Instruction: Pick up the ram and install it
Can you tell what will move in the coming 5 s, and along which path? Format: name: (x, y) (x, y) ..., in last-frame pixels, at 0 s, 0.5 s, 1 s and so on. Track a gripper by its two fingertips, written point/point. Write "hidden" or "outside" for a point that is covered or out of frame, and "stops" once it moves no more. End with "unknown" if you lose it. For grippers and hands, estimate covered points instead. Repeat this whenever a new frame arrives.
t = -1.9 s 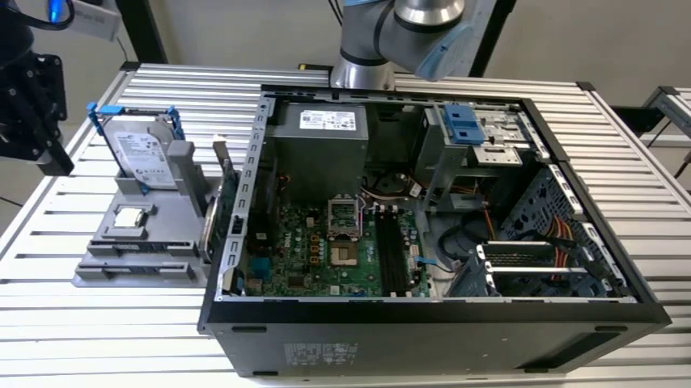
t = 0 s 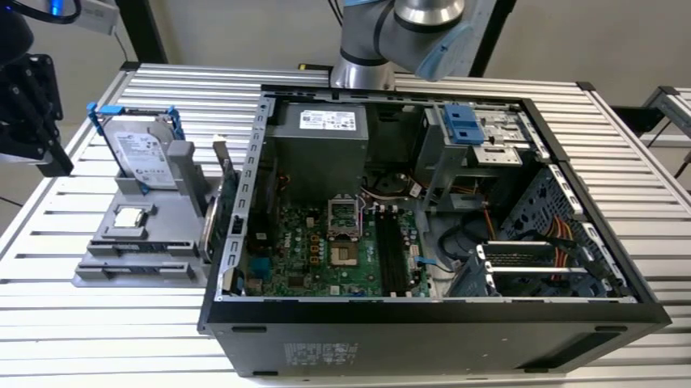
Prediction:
gripper: (61, 172)/(61, 172) (61, 172)/(61, 172) (65, 133)/(43, 196) (65, 133)/(43, 196) (64, 133)/(44, 196) (66, 134)/(44, 197) (68, 136)/(45, 199) (70, 137)/(46, 200) (73, 139)/(47, 202) (76, 140)/(49, 204) (77, 143)/(50, 206)

